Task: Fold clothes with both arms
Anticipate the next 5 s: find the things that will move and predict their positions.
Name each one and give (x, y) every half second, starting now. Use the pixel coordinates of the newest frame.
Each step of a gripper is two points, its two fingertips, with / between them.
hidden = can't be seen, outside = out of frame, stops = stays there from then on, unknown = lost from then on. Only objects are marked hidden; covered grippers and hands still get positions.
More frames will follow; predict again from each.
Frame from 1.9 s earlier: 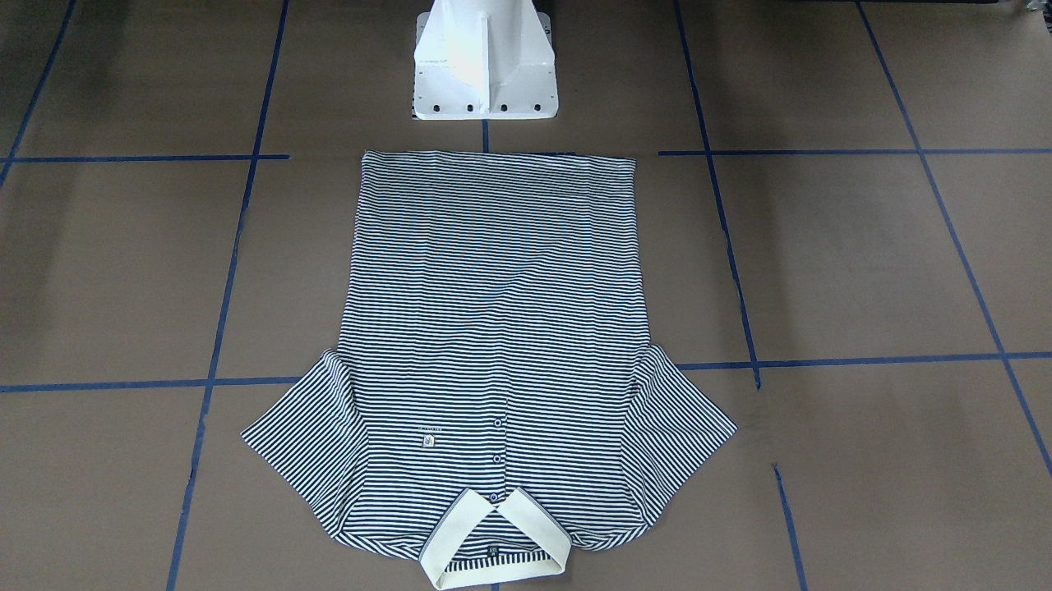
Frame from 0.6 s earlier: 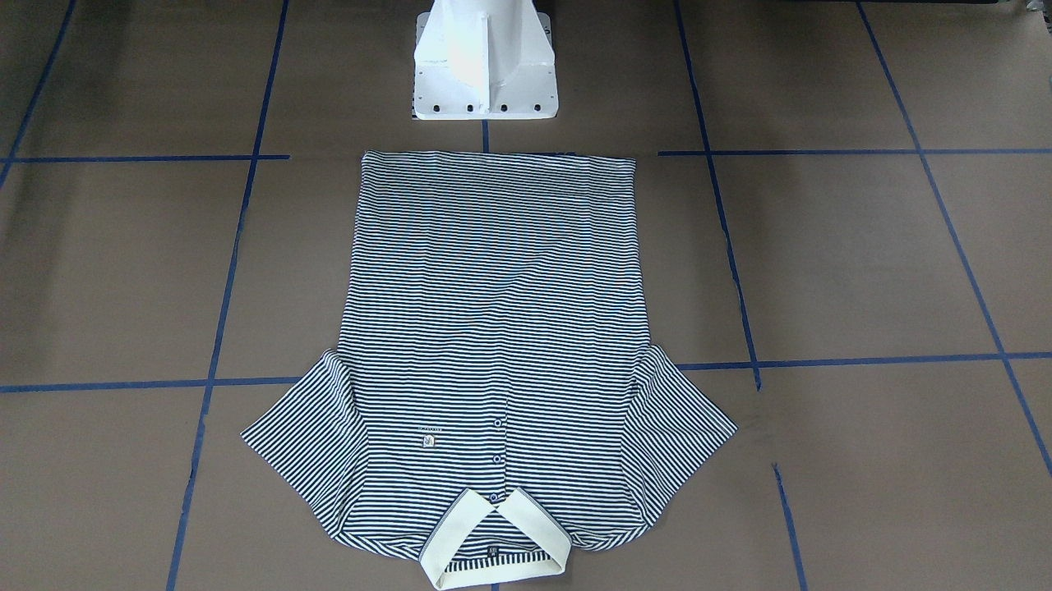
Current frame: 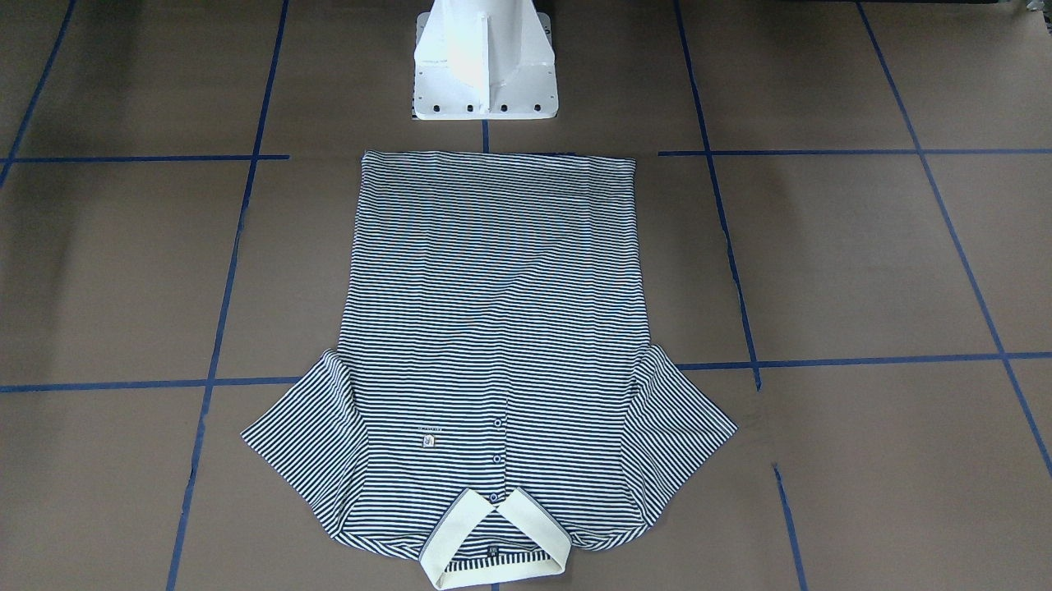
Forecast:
robot's right gripper: outside outside (150, 421)/(79, 427) (259, 442)/(209, 441) (272, 446)/(231, 445) (273, 443)/(234, 442) (273, 442)/(235, 441) (272, 441)/(241, 440) (267, 440)/(266, 440) (331, 432)/(331, 432) (414, 435)/(414, 435)

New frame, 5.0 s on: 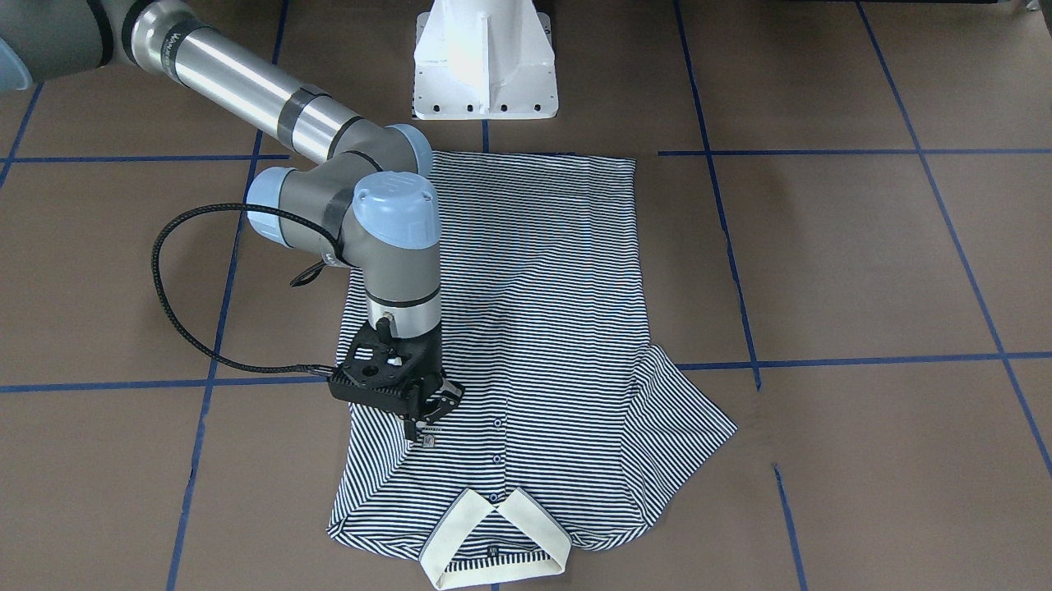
robot's left gripper: outside outside outside/(1042, 326) (946, 396)/(872, 371) (803, 412)/(754, 406) (766, 430)/(723, 428) (753, 438)/(714, 437) (747, 437)/(712, 436) (740, 434)/(707, 432) (721, 432)/(716, 432) (687, 430)/(686, 430)
robot's right gripper: (414, 435)/(414, 435) (444, 430)/(436, 428) (444, 445)/(382, 441) (273, 459)/(189, 470) (136, 444)/(50, 460) (127, 440)/(42, 455) stops

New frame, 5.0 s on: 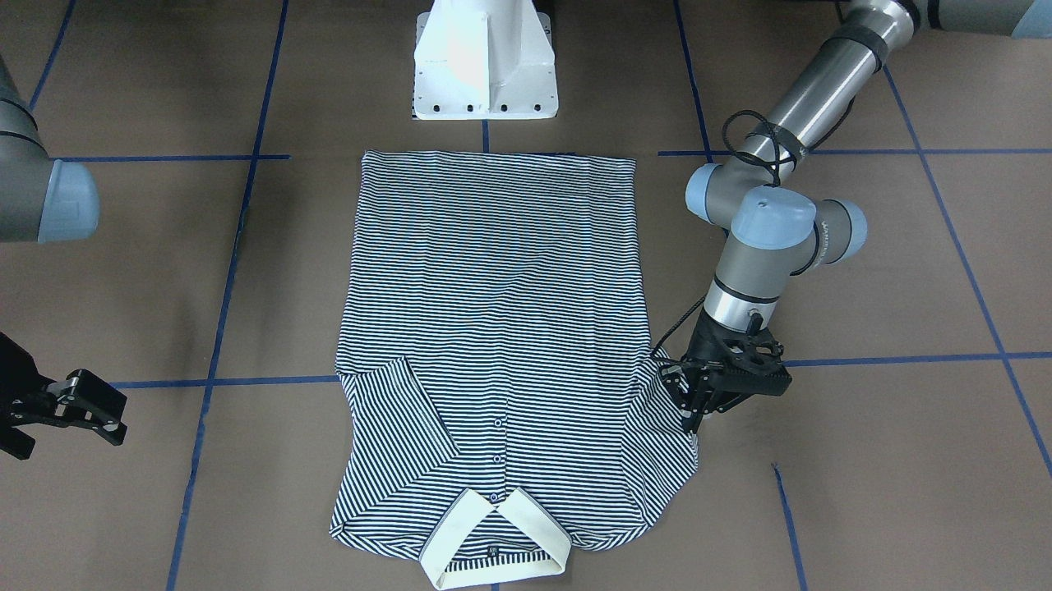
robot's left gripper: (687, 430)/(686, 430) (604, 417)/(603, 417) (593, 415)/(573, 415) (600, 375)/(536, 365) (610, 283)/(550, 262) (627, 201)/(574, 185) (633, 181)/(596, 175) (635, 173)/(605, 169) stops
robot's right gripper: (121, 437)/(36, 451) (121, 438)/(37, 450) (126, 436)/(42, 450) (187, 400)/(109, 413) (322, 267)/(260, 273) (393, 168)/(349, 170) (403, 145)/(361, 146) stops

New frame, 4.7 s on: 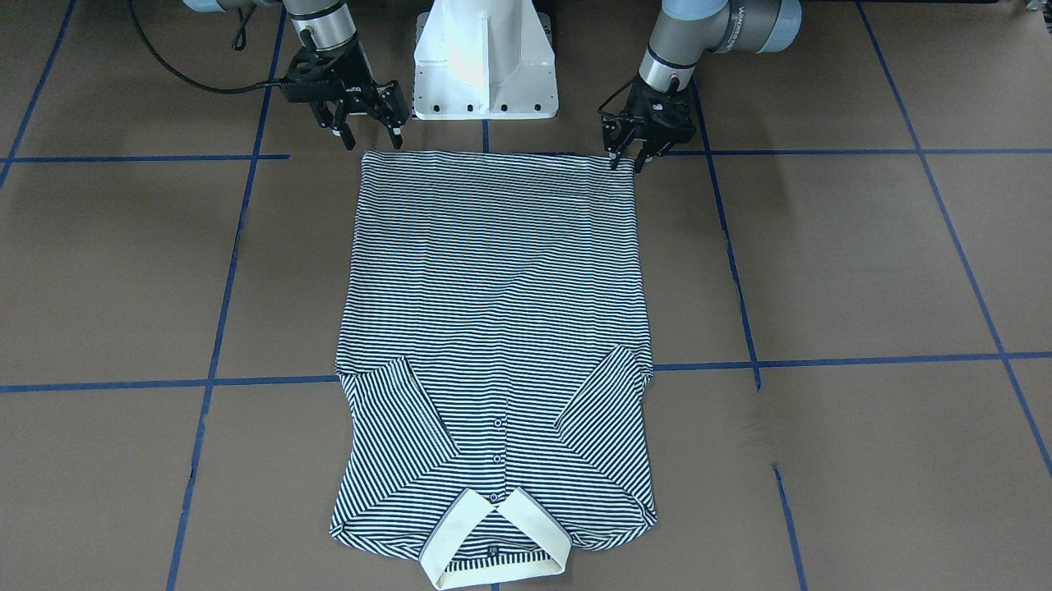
striped polo shirt: (495, 361) (495, 361) (495, 361) (495, 361) (495, 361) (494, 351) (487, 277) (487, 298) (487, 318) (486, 335) (486, 334)
robot's left gripper: (635, 172)/(611, 169) (625, 170)/(616, 169) (618, 166)/(616, 166) (615, 165)/(613, 165) (615, 165)/(613, 164) (611, 155)/(609, 155) (605, 67)/(603, 67) (612, 45)/(609, 44) (627, 156)/(625, 156) (643, 266)/(640, 265) (653, 350)/(651, 350)
robot's right gripper: (399, 147)/(355, 148) (399, 148)/(355, 149) (391, 157)/(357, 156) (384, 164)/(352, 161) (380, 162)/(367, 161) (370, 156)/(369, 156) (338, 60)/(337, 60) (322, 34)/(321, 34) (319, 161)/(317, 161) (323, 291)/(322, 291) (332, 383)/(331, 383)

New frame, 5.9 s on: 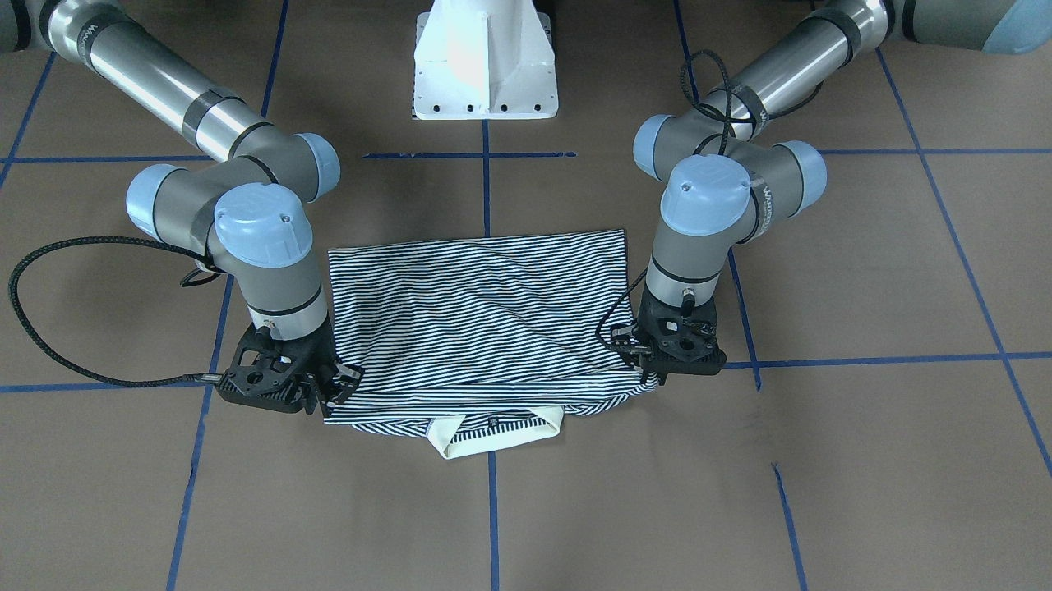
striped polo shirt: (485, 333) (485, 333) (485, 333) (485, 333) (485, 333) (485, 333) (485, 333) (485, 333) (509, 340) (539, 353) (582, 397)
robot's left gripper: (655, 381)/(647, 380) (686, 368)/(628, 357) (684, 312)/(626, 297) (643, 277)/(612, 272) (632, 266)/(603, 262) (631, 261)/(604, 257) (624, 254)/(598, 250) (610, 251)/(607, 251) (630, 255)/(629, 254) (697, 334)/(696, 334) (745, 447)/(743, 447)
robot's right gripper: (327, 411)/(318, 410) (337, 419)/(278, 415) (287, 418)/(217, 420) (278, 418)/(208, 420) stops

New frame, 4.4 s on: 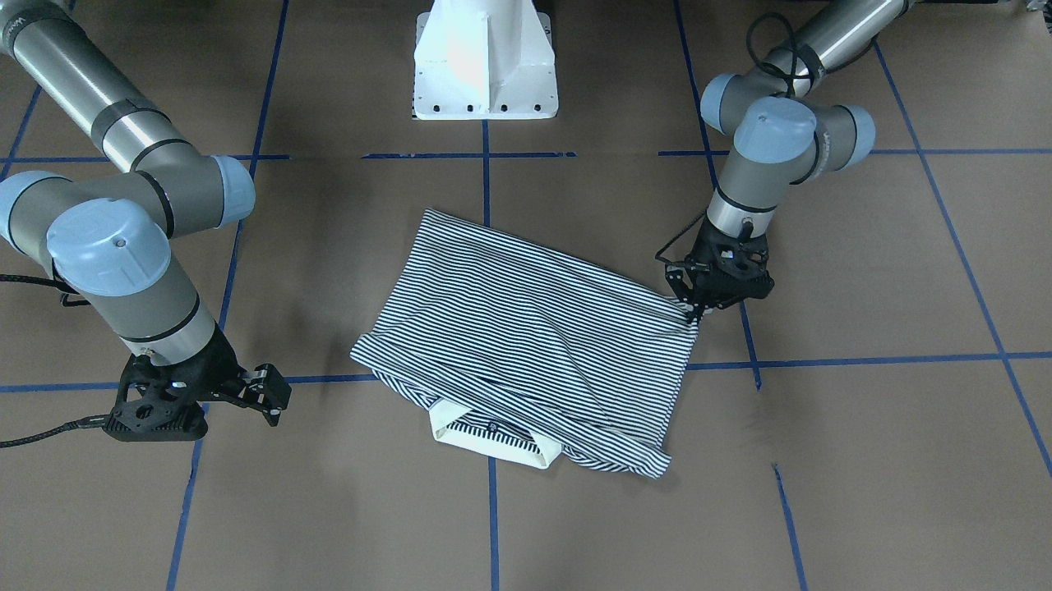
striped polo shirt: (533, 346) (576, 391) (590, 404) (601, 412) (605, 415) (605, 415) (605, 415) (605, 415) (606, 415) (577, 402) (535, 383)
robot's left gripper: (688, 318)/(687, 318) (740, 431)/(739, 431) (757, 500)/(756, 500) (805, 506)/(749, 497) (821, 497)/(750, 480) (823, 494)/(752, 476) (822, 494)/(752, 476) (822, 493)/(751, 475) (823, 486)/(752, 468) stops
robot's right gripper: (275, 420)/(205, 421) (275, 420)/(205, 421) (272, 432)/(200, 433) (321, 424)/(253, 429) (427, 448)/(374, 438) (478, 436)/(437, 420) (486, 423)/(450, 408) (485, 417)/(456, 405) (472, 411)/(470, 410) (442, 391)/(439, 390) (399, 332)/(397, 331)

